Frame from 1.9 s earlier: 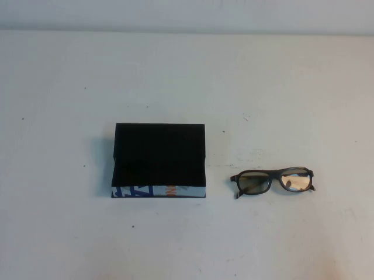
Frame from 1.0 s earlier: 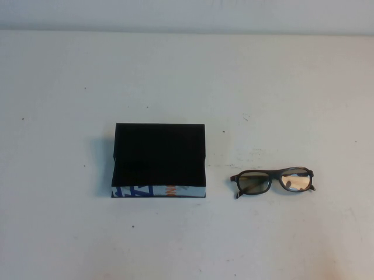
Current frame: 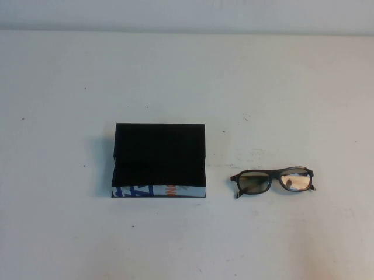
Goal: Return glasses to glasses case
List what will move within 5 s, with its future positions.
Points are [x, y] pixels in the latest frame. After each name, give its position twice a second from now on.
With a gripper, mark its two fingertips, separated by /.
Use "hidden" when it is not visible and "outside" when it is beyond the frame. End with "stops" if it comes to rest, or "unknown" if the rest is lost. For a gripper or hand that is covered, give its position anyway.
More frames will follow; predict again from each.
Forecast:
black-framed glasses: [272, 181] [272, 181] [272, 181] [272, 181] [272, 181] [272, 181] [272, 181] [272, 184] [273, 186] [276, 188] [216, 159]
robot's right gripper: outside outside [367, 242]/[367, 242] [295, 197]/[295, 197] [277, 182]/[277, 167] [276, 185]/[272, 166] [276, 188]/[272, 169] [275, 187]/[272, 173] [275, 187]/[273, 177] [278, 188]/[277, 184] [230, 159]/[230, 158]

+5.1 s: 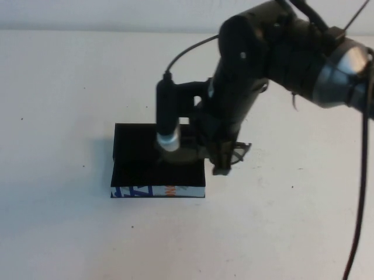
black-framed glasses: [203, 153] [160, 168] [157, 174] stops
robot's left gripper: outside outside outside outside outside outside outside outside outside outside [103, 220]/[103, 220]
robot's right gripper: [206, 151]/[206, 150] [157, 167]/[157, 166] [158, 175]/[158, 174] [159, 175]/[159, 174] [158, 178]/[158, 174] [161, 178]/[160, 163] [170, 148]/[176, 136] [206, 140]/[206, 140] [194, 135]/[194, 135] [186, 107]/[186, 107] [205, 99]/[205, 99]

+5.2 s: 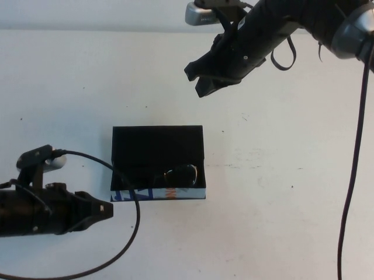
black-framed glasses: [160, 176] [159, 175] [159, 174] [159, 178] [158, 185] hidden hidden hidden hidden hidden hidden
black glasses case with printed sides: [158, 163] [159, 162] [159, 161] [160, 164] [162, 169] [158, 180] [156, 185] stops
robot's left gripper: [121, 210]/[121, 210] [136, 202]/[136, 202] [141, 199]/[141, 199] [141, 199]/[141, 199] [141, 199]/[141, 199] [137, 199]/[137, 199] [97, 176]/[97, 176] [2, 152]/[2, 152] outside outside outside
robot's right gripper: [201, 91]/[202, 91] [188, 96]/[188, 96] [185, 103]/[185, 103] [181, 126]/[181, 126] [175, 138]/[175, 138] [160, 165]/[160, 165] [160, 184]/[160, 184] [164, 143]/[164, 143] [237, 115]/[238, 115] [331, 182]/[331, 181] [351, 237]/[351, 237]

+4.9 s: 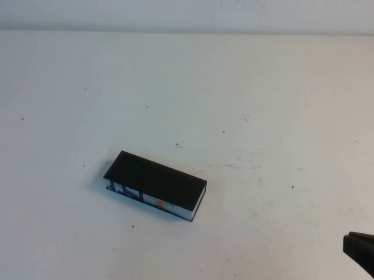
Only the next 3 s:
robot's right gripper: [348, 241]/[348, 241] outside outside outside stops

